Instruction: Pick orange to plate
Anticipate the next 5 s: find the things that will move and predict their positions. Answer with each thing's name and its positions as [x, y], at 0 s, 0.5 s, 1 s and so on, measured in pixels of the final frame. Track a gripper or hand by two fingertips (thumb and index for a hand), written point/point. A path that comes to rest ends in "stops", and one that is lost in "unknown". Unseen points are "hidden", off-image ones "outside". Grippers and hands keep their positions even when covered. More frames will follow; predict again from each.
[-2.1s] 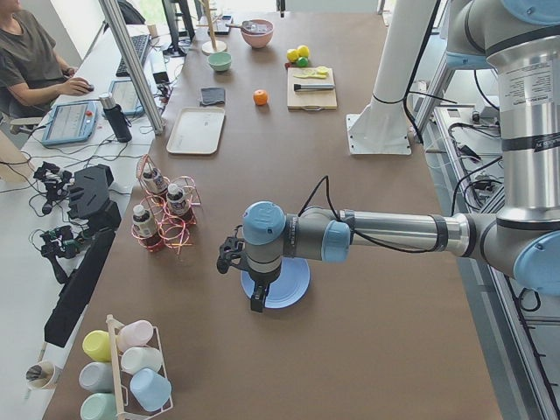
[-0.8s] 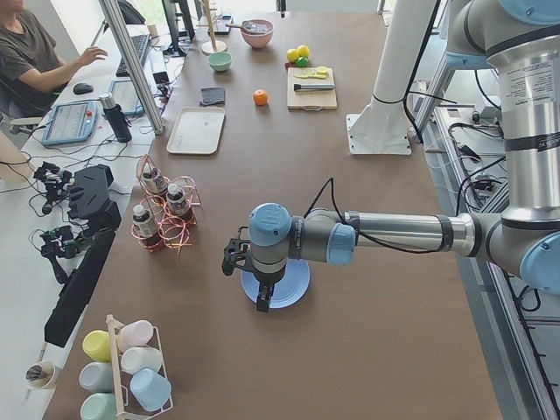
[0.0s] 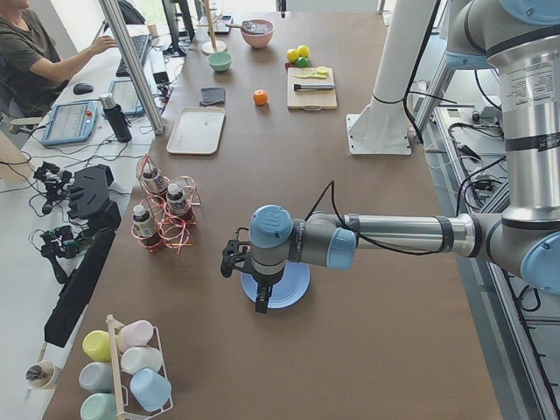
blue plate: [275, 276] [275, 276] [275, 276] [275, 276] [275, 276] [275, 276] [275, 276] [275, 276] [277, 273] [281, 270] [275, 217]
person's right hand: [112, 46]/[118, 43] [100, 60]/[106, 60] [89, 74]/[94, 77] [80, 86]/[85, 90] [80, 86]/[85, 90] [80, 86]/[86, 90] [77, 84]/[82, 88] [69, 80]/[73, 84] [66, 81]/[69, 83] [65, 84]/[69, 85] [64, 86]/[68, 86]
robot's left gripper: [263, 306]/[269, 276] [263, 307]/[270, 276] [264, 309]/[270, 278] [263, 308]/[270, 277] [263, 312]/[270, 281] [263, 329]/[270, 298] [270, 331]/[276, 303] [270, 325]/[277, 299] [272, 316]/[276, 303] [273, 300]/[274, 297] [266, 232]/[266, 231]

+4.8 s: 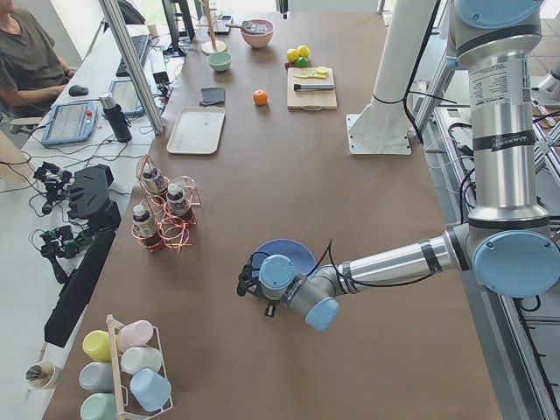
blue plate: [283, 269] [268, 166] [269, 135] [277, 128] [281, 127] stops
orange: [260, 97] [260, 97] [260, 97] [260, 97] [260, 97] [260, 97] [260, 97] [261, 99] [264, 101] [268, 106] [276, 114]
robot's left gripper: [266, 267]/[267, 266] [268, 193]/[268, 192] [274, 158]/[274, 157] [282, 147]/[282, 146] [284, 147]/[284, 147] [286, 149]/[286, 148] [286, 149]/[286, 148] [287, 149]/[287, 148] [281, 155]/[280, 139] [266, 168]/[266, 148] [264, 169]/[265, 149]
robot's right gripper: [281, 20]/[279, 14] [274, 33]/[273, 28] [268, 58]/[269, 51] [265, 78]/[265, 70] [264, 89]/[265, 81] [262, 96]/[263, 88] [259, 100]/[260, 91] [259, 101]/[260, 92] [260, 101]/[261, 94] [277, 121]/[279, 114] [285, 130]/[287, 122]

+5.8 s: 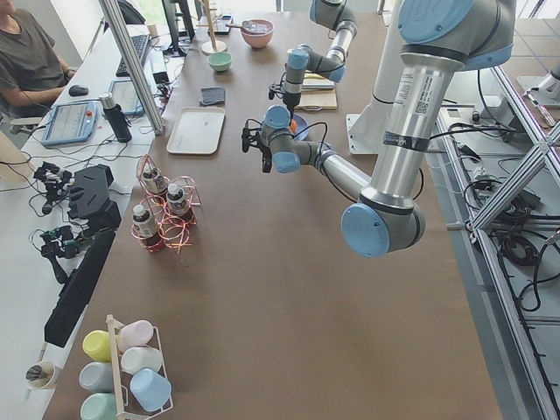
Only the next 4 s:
robot's left gripper: [264, 171]/[265, 152] [251, 186]/[254, 166] [236, 218]/[241, 194] [240, 255]/[247, 227] [244, 280]/[252, 248] [245, 291]/[254, 260] [243, 284]/[252, 253] stops
robot's right gripper: [284, 129]/[286, 119] [267, 96]/[270, 88] [260, 41]/[258, 33] [271, 11]/[266, 4] [277, 7]/[272, 1] stops

